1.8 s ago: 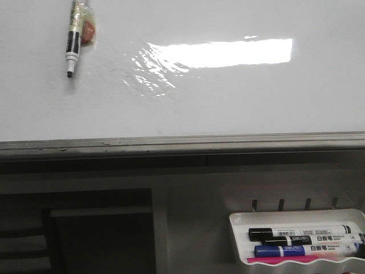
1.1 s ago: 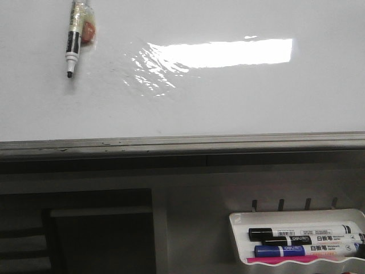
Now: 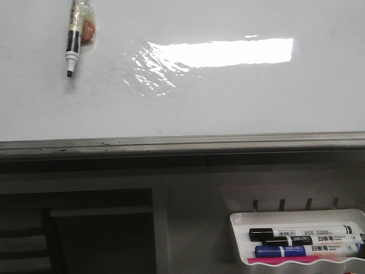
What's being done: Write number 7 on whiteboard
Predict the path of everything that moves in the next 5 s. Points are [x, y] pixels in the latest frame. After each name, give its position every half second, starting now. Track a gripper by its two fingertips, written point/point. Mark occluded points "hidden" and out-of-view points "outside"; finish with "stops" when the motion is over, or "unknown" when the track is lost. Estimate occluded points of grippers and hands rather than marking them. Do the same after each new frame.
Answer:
black whiteboard marker with taped red magnet: [77, 26] [77, 26] [77, 26] [77, 26] [78, 26] [80, 28] [104, 35] [187, 44] [207, 57] [215, 59] [256, 28]
left gripper: outside outside outside outside outside [91, 46]/[61, 48] [107, 62]/[89, 53] [176, 89]/[162, 66] [196, 102]/[180, 77] [213, 92]/[186, 65] outside
right gripper: outside outside outside outside outside outside outside [322, 37]/[334, 33] [258, 35]/[277, 45] [231, 35]/[252, 50] [273, 14]/[290, 20]

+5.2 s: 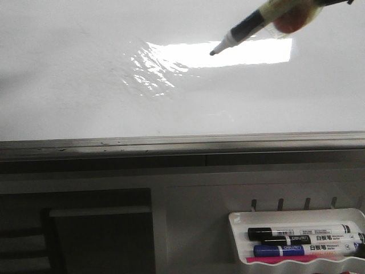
black whiteboard marker with taped red magnet: [282, 8] [246, 0] [205, 6] [208, 13] [233, 27] [231, 81] [218, 42] [209, 10] [205, 10] [202, 8] [156, 3]
left gripper: outside outside outside outside outside outside outside [156, 30]/[137, 20] [193, 60]/[173, 39] [193, 62]/[174, 39] [156, 45]/[137, 30]
right gripper: [301, 0]/[317, 0] outside [213, 0]/[226, 6] [214, 6]/[227, 13] [239, 20]/[252, 25] [239, 71]/[252, 79] [232, 27]/[248, 39] [229, 0]/[249, 0] [229, 0]/[251, 0] [237, 0]/[256, 0] [263, 1]/[273, 0]

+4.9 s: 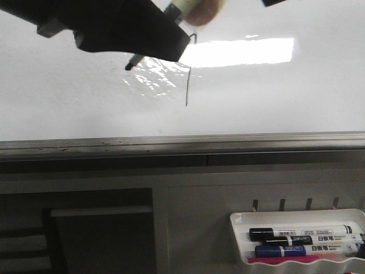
black whiteboard marker with taped red magnet: [189, 3] [63, 7] [79, 32] [87, 37] [86, 40] stops
left gripper: [184, 50]/[165, 30] [76, 37]/[55, 35] [95, 64]/[71, 59] [107, 66]/[82, 64] [83, 35]/[27, 46] outside outside outside outside outside outside

